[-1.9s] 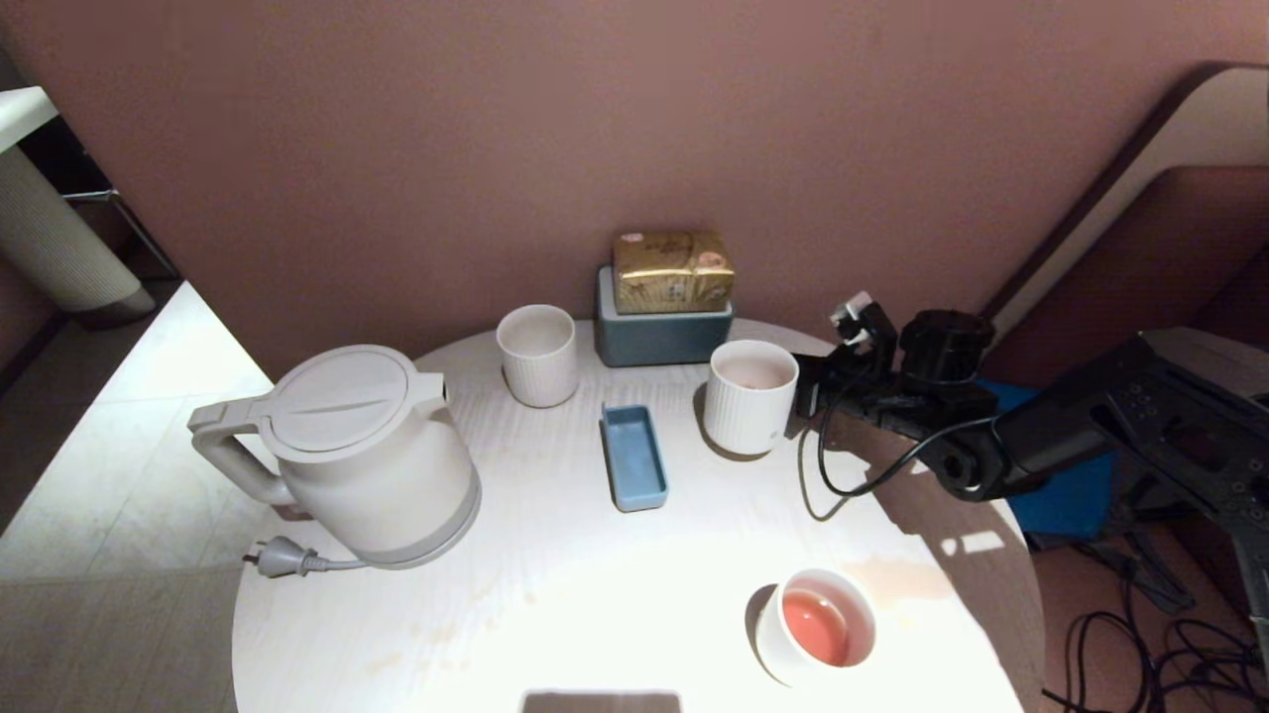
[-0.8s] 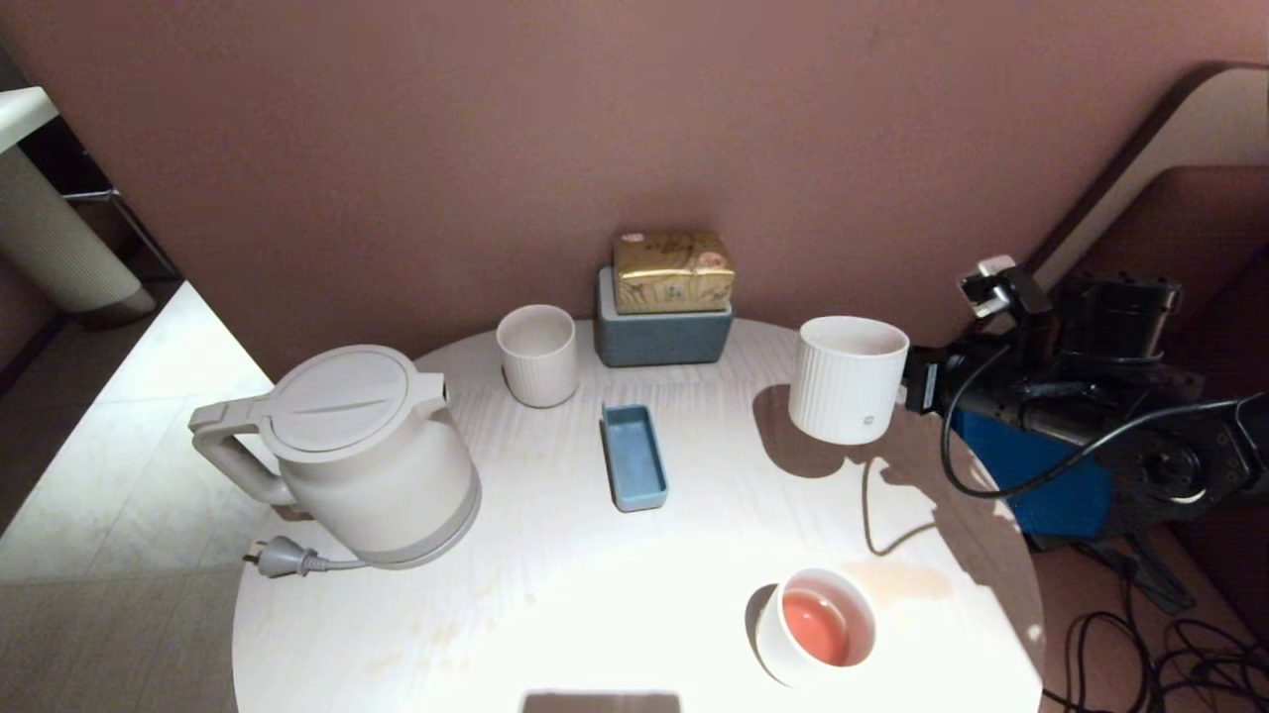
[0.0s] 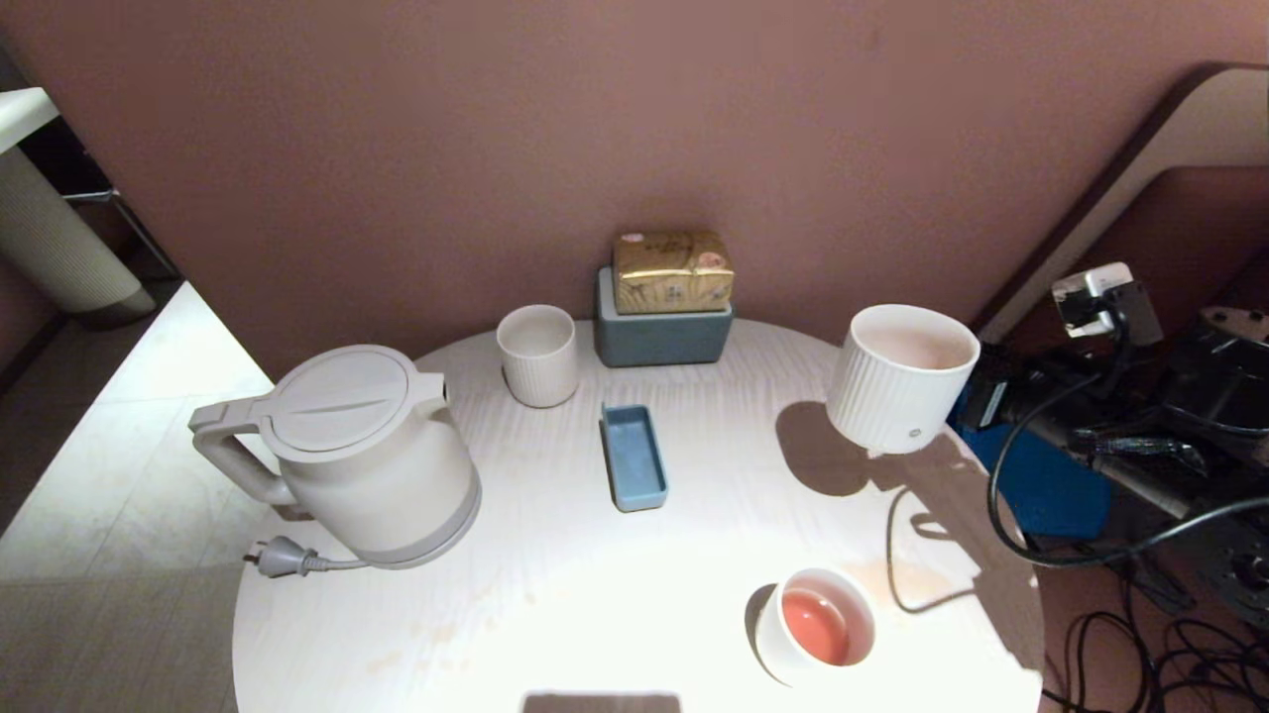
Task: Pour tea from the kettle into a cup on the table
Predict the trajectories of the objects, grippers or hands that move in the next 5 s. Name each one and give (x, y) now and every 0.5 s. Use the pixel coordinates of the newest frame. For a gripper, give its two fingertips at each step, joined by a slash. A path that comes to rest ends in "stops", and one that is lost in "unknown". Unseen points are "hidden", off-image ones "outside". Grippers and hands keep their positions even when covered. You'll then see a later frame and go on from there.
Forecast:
white ribbed mug: (902, 380) (941, 441) (980, 501) (995, 524) (980, 524) (977, 538) (985, 558) (987, 583) (972, 574) (953, 556) (945, 537)
robot's right gripper: (939, 334)/(945, 332) (987, 389)/(994, 387) (1014, 447)/(1020, 445) (1030, 449)/(1038, 446) (1005, 450)/(1011, 445) (1001, 438)/(1007, 431) (1004, 450)/(1010, 442) (1000, 474)/(1005, 466) (990, 452)/(995, 443) (965, 446)/(969, 437) (954, 425)/(958, 416)

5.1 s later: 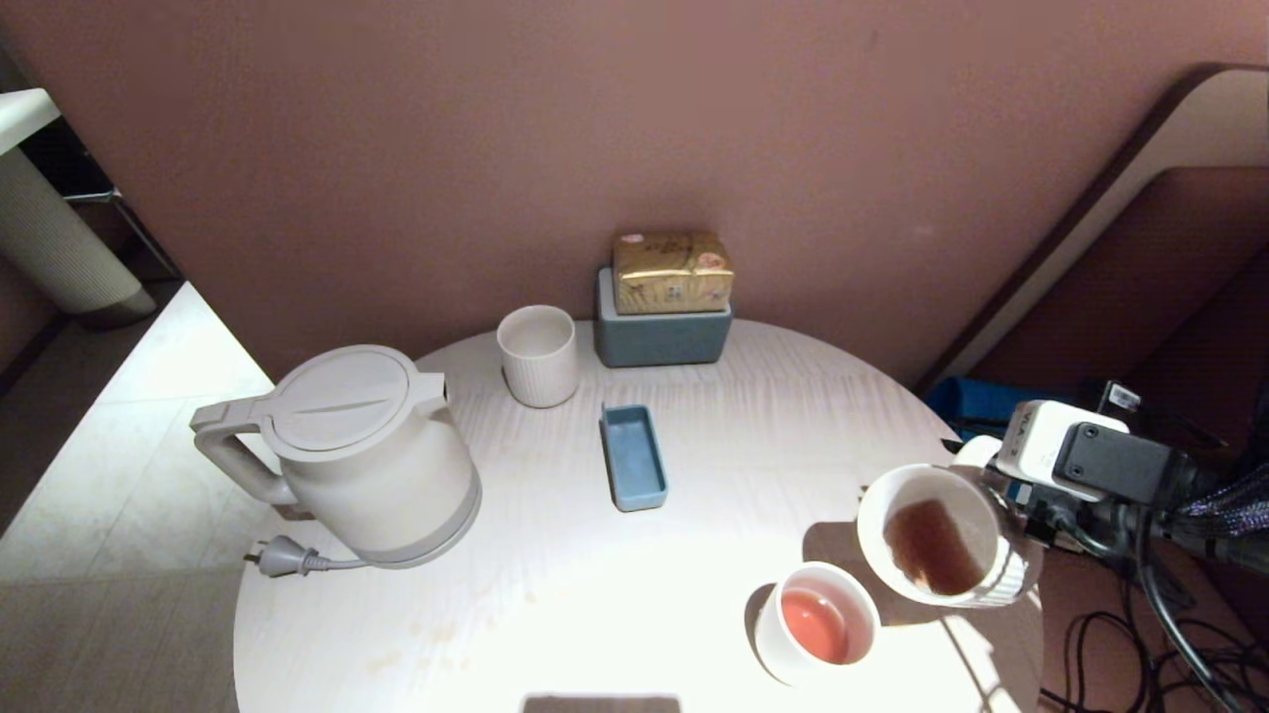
white ribbed mug: (944, 535) (930, 529) (924, 531) (922, 533) (915, 530) (906, 540) (903, 544) (897, 540) (887, 541) stops
robot's right gripper: (953, 425)/(956, 416) (934, 415)/(937, 406) (925, 411)/(928, 401) (919, 409)/(921, 399) (910, 400)/(911, 390) (891, 412)/(891, 402) (888, 414)/(887, 404) (883, 413)/(882, 403) (858, 414)/(856, 404) stops

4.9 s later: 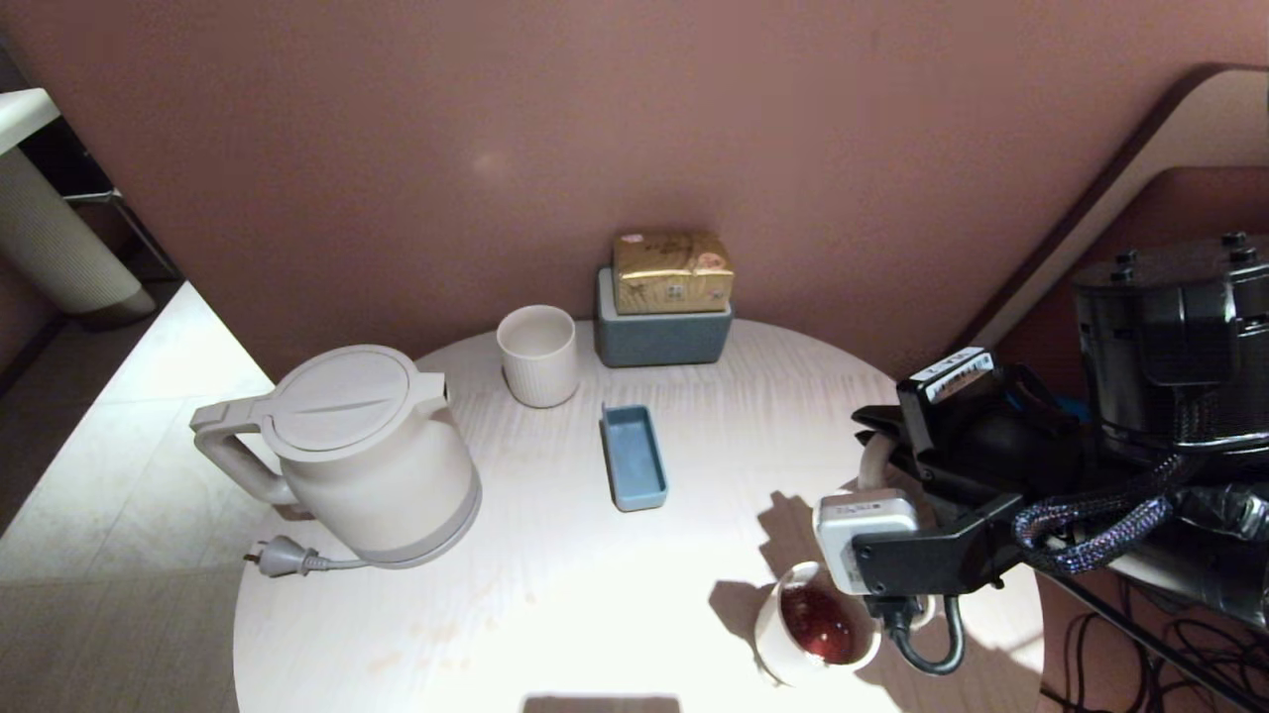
white ribbed mug: (886, 549) (876, 552) (864, 558) (861, 562) (868, 550) (894, 548) (920, 536) (935, 494) (919, 418) (910, 356) (930, 352)
robot's right gripper: (859, 417)/(857, 407) (850, 418)/(848, 408) (840, 429)/(837, 420) (836, 439)/(832, 430) (840, 418)/(837, 409) (879, 410)/(879, 398) (927, 411)/(931, 401) (960, 380)/(967, 371) (984, 362)/(992, 356) (966, 313)/(974, 312) (991, 337)/(999, 337)

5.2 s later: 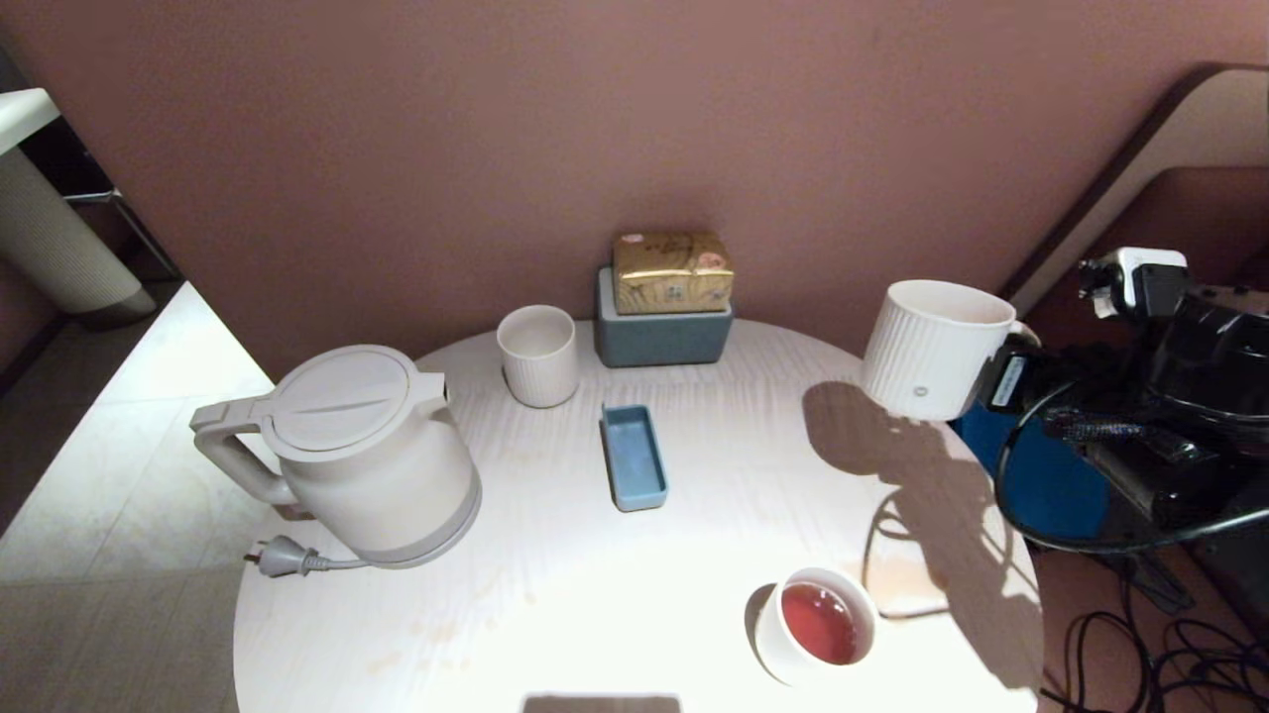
white ribbed mug: (938, 351) (882, 393) (851, 425) (831, 434) (816, 431) (811, 422) (814, 433) stops
robot's right gripper: (1004, 335)/(1012, 336) (948, 372)/(956, 372) (907, 406)/(914, 406) (882, 404)/(889, 404) (867, 407)/(873, 406) (863, 393)/(869, 392) (859, 401)/(864, 400) (865, 412)/(871, 411) (861, 399)/(867, 398) stops

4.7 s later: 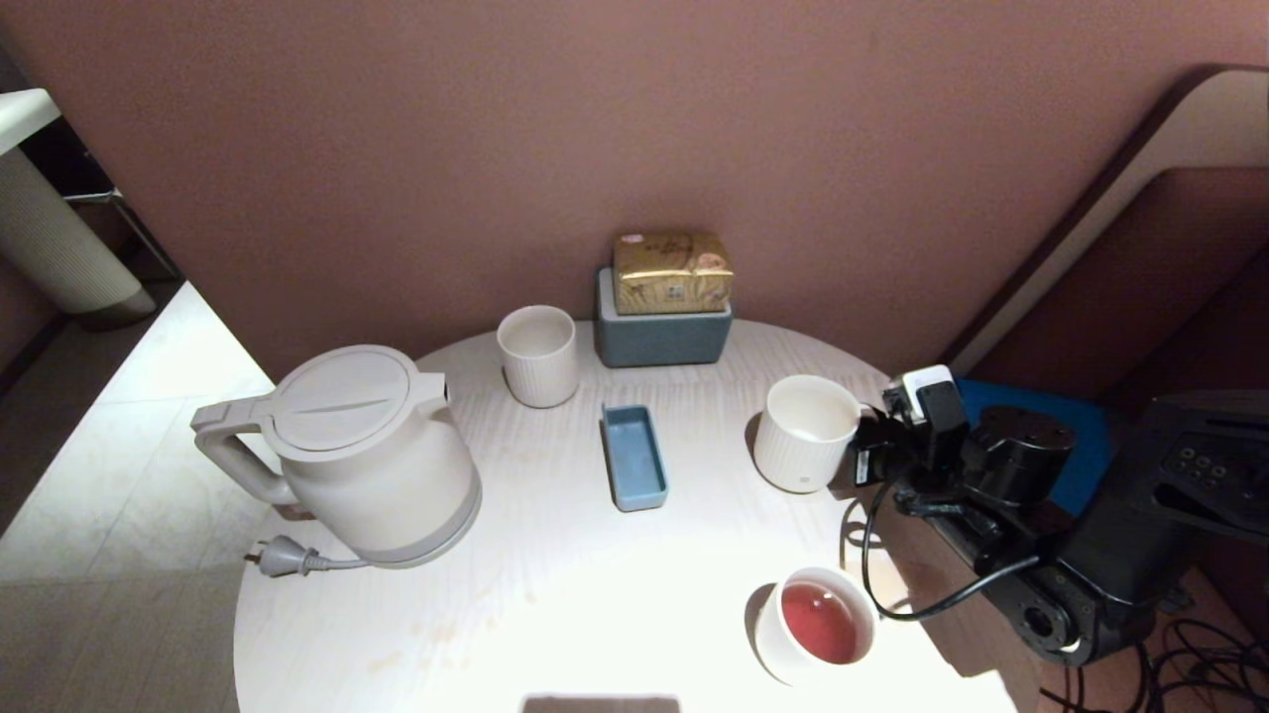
robot's right gripper: (855, 403)/(861, 402) (853, 404)/(859, 402) (853, 407)/(859, 405) (834, 414)/(883, 400) (834, 430)/(906, 409) (866, 459)/(954, 435) (996, 414)/(1125, 392) outside outside outside outside

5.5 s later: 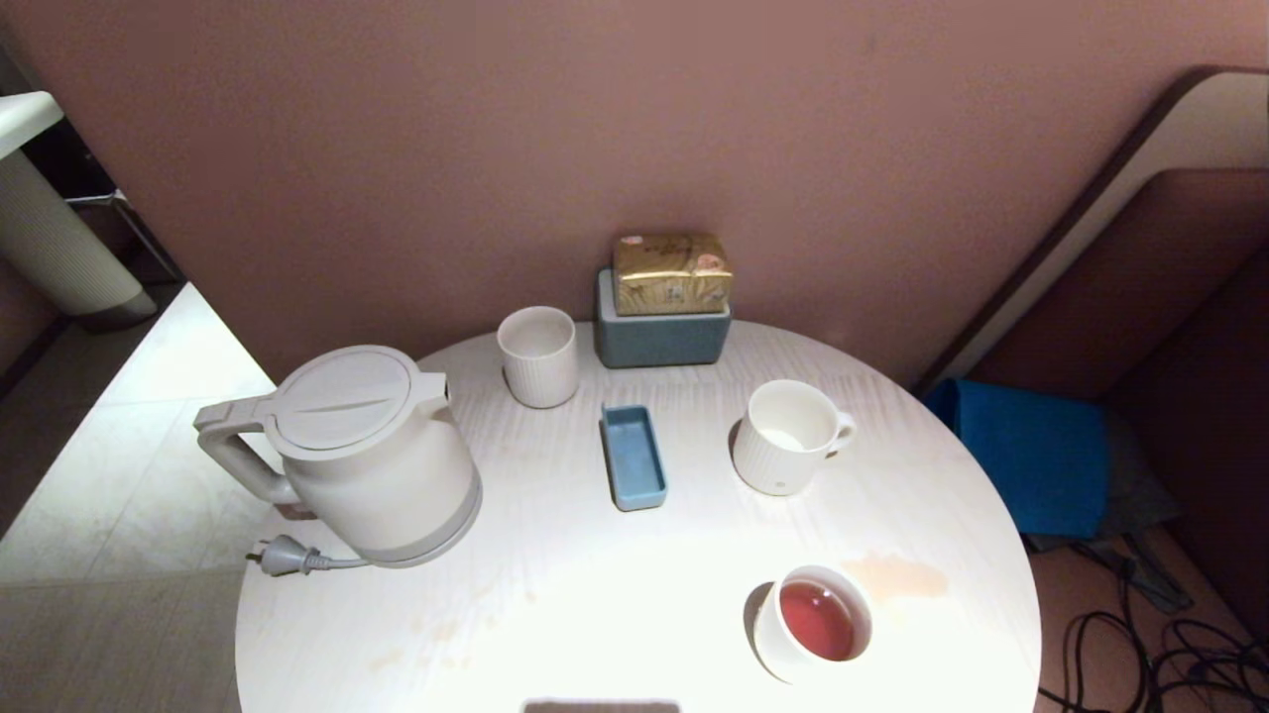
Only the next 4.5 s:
white ribbed mug: (789, 438) (789, 438) (789, 438) (788, 439) (781, 446) (768, 463) (759, 479) (754, 489) stops

